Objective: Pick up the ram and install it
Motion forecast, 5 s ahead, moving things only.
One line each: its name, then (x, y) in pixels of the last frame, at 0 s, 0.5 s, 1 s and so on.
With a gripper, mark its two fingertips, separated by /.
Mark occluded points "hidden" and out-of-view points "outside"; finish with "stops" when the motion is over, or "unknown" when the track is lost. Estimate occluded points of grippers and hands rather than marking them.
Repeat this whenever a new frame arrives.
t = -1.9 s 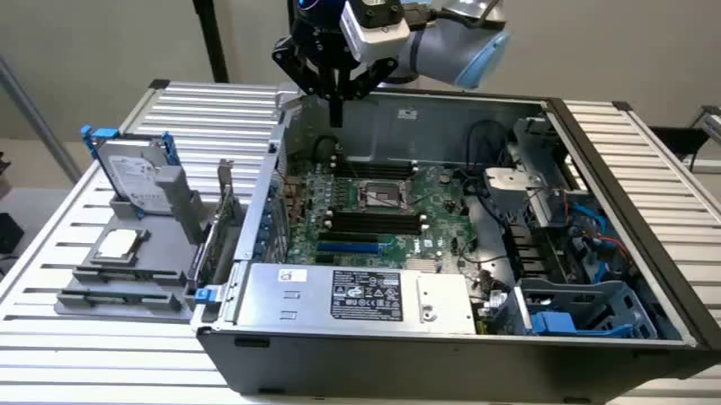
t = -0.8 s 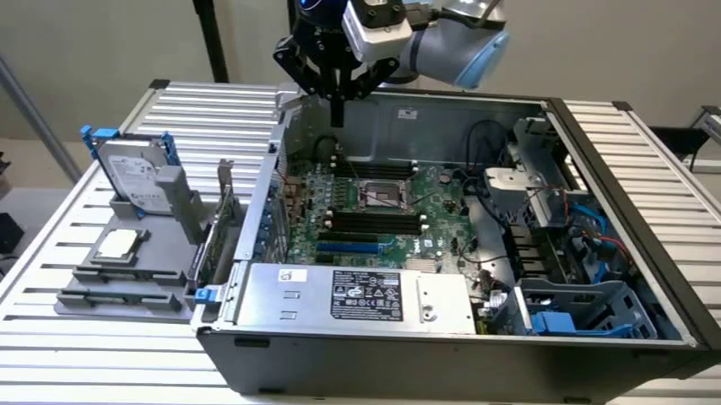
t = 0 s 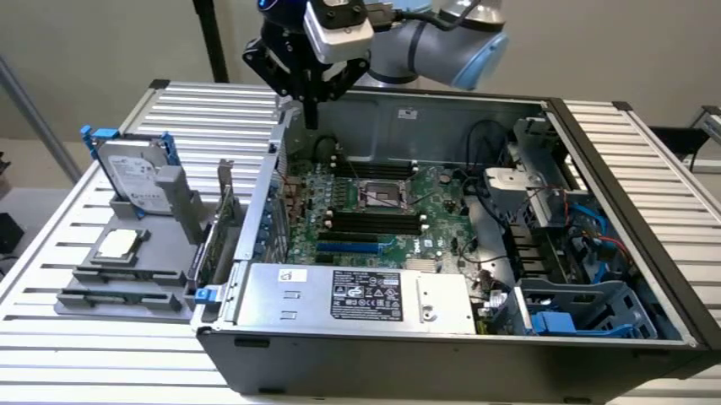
gripper: (312, 122)/(311, 122) (292, 124)/(291, 124) (272, 125)/(271, 125) (252, 128)/(252, 128) (233, 131)/(232, 131) (214, 135)/(214, 135) (196, 139)/(195, 139) (178, 143)/(177, 143) (160, 147)/(159, 147) (140, 151)/(139, 151) (122, 164)/(122, 164)

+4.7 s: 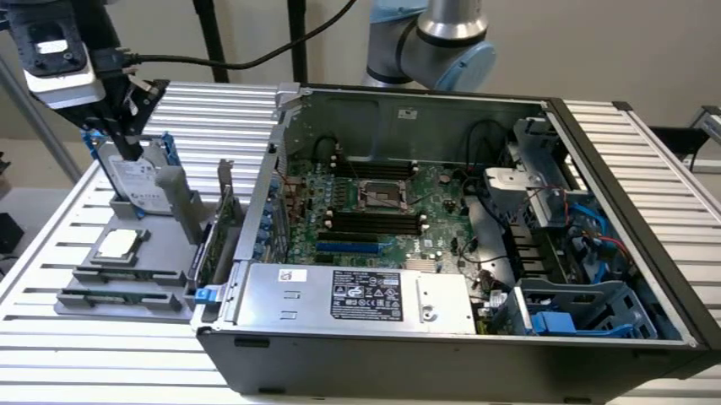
gripper: (133, 155)/(132, 155) (117, 170)/(116, 170) (102, 184)/(102, 184) (87, 198)/(86, 198) (72, 212)/(71, 212) (69, 215)/(68, 215) stops

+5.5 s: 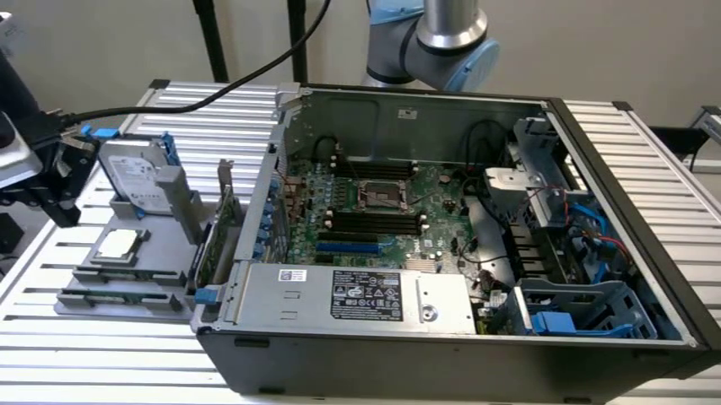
gripper: (72, 219)/(71, 220) (73, 222)/(73, 222) (75, 224)/(74, 224) (77, 227)/(76, 227) (78, 229)/(78, 230) (80, 232)/(79, 232) (81, 234)/(81, 235) (83, 237)/(82, 237) (84, 239)/(84, 240) stops

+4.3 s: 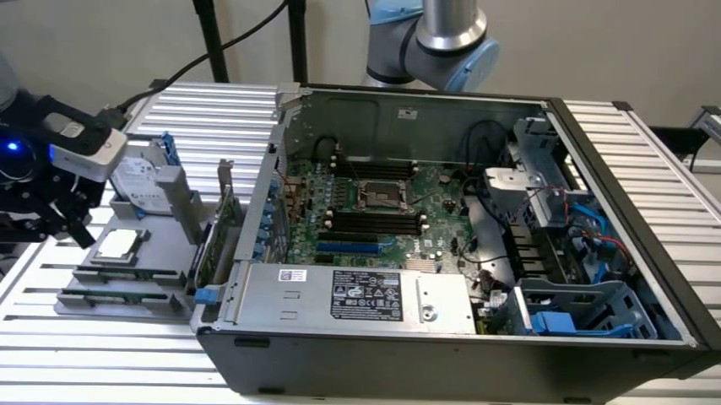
gripper: (85, 241)/(85, 241) (86, 243)/(86, 244) (87, 245)/(87, 246) (88, 247)/(87, 248) (88, 249)/(88, 249) (88, 250)/(87, 251) (87, 253)/(86, 253) (86, 257)/(86, 258) (89, 259)/(88, 261) (96, 257)/(87, 271) (101, 259)/(89, 278)

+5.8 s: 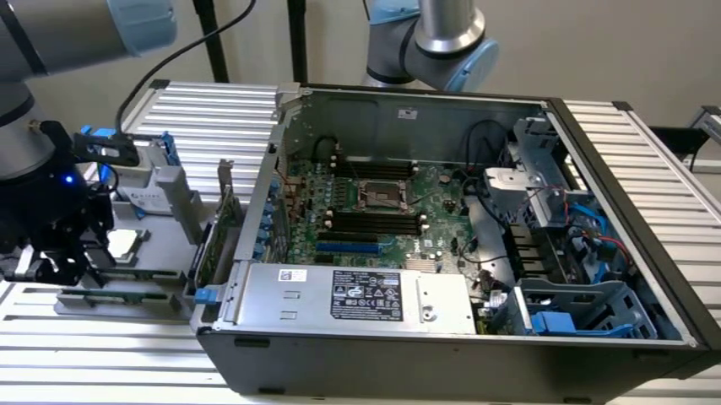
gripper: (106, 266)/(95, 285) (109, 270)/(99, 289) (112, 274)/(102, 293) (115, 277)/(106, 296) (119, 280)/(109, 298) (122, 283)/(113, 301) (125, 286)/(116, 304) (126, 287)/(118, 306) (127, 291)/(121, 303) stops

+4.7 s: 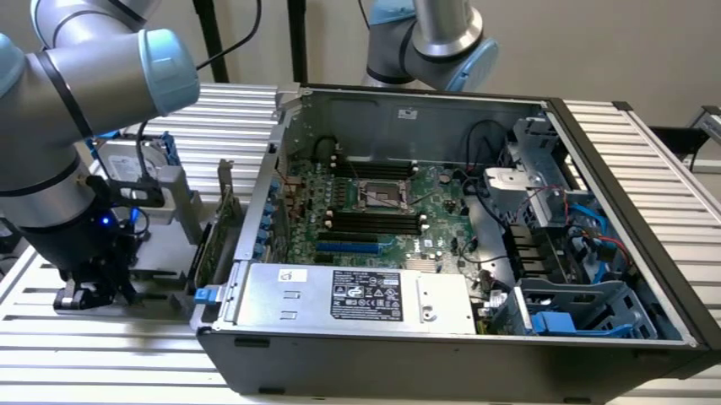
green RAM stick: (117, 298) (117, 298) (117, 298) (117, 298) (117, 299) (117, 300) (117, 300) (117, 300) (116, 298) (112, 294) (105, 287)
gripper: (126, 296)/(124, 301) (126, 297)/(124, 300) (126, 297)/(124, 300) (125, 298)/(124, 301) (124, 299)/(123, 302) (124, 300)/(123, 303) (124, 301)/(122, 303) (124, 301)/(122, 303) (122, 299)/(121, 301) (119, 295)/(118, 297) (112, 287)/(111, 289)

